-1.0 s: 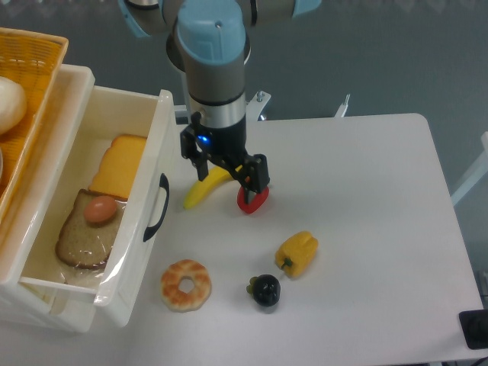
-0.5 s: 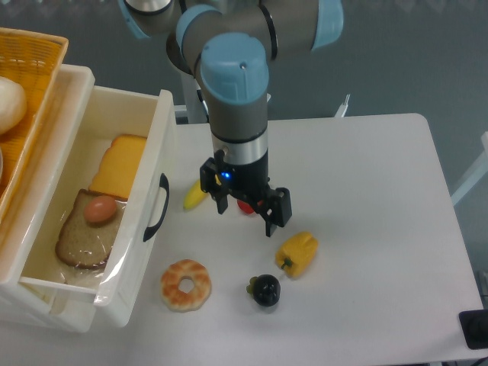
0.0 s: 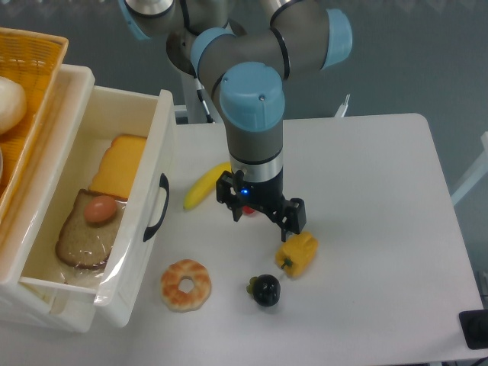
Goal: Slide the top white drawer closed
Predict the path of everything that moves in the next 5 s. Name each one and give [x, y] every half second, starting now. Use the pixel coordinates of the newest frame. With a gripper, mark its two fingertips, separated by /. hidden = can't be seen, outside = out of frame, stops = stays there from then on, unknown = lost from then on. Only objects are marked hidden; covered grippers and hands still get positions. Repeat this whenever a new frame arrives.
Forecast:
white drawer with black handle: [105, 203] [105, 203] [105, 203] [105, 203] [105, 203] [105, 203] [105, 203] [102, 201] [95, 200] [84, 197] [70, 194]
brown egg: [100, 210] [100, 210] [100, 210] [100, 210] [100, 210] [100, 210] [100, 210] [97, 208] [89, 206] [79, 203] [63, 201]
brown bread slice: [89, 230] [89, 230] [89, 230] [89, 230] [89, 230] [89, 230] [89, 230] [86, 229] [79, 227] [69, 225] [54, 222]
orange-yellow toast slice: [121, 167] [121, 167] [121, 167] [121, 167] [121, 167] [121, 167] [121, 167] [118, 166] [111, 164] [100, 161] [85, 159]
gripper: [283, 238]/[240, 219] [283, 227]/[238, 216] [269, 225]/[224, 219] [238, 240]/[196, 232] [234, 241]/[192, 233] [226, 241]/[184, 232] [217, 241]/[175, 231] [215, 238]/[173, 228] [208, 236]/[165, 225] [197, 233]/[155, 220] [184, 230]/[141, 215]

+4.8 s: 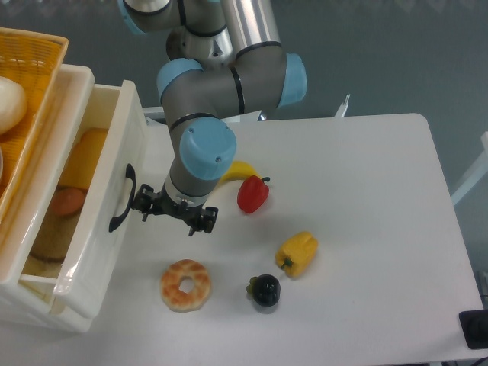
white drawer with black handle: [74, 194] [62, 194] [54, 194] [52, 193] [49, 193] stops
brown egg: [67, 201] [56, 200] hidden hidden hidden hidden hidden hidden hidden hidden hidden
brown bread slice: [58, 223] [47, 221] hidden hidden hidden hidden hidden hidden hidden hidden hidden
orange-yellow toast slice: [89, 159] [78, 158] [70, 158] hidden hidden hidden hidden hidden hidden hidden hidden
gripper: [188, 231]/[145, 217] [179, 230]/[136, 215] [171, 231]/[128, 215] [165, 232]/[123, 215] [165, 232]/[122, 215] [165, 232]/[122, 215] [163, 232]/[120, 214] [166, 233]/[124, 215] [182, 239]/[139, 218] [250, 220]/[206, 197] [303, 186]/[269, 156]

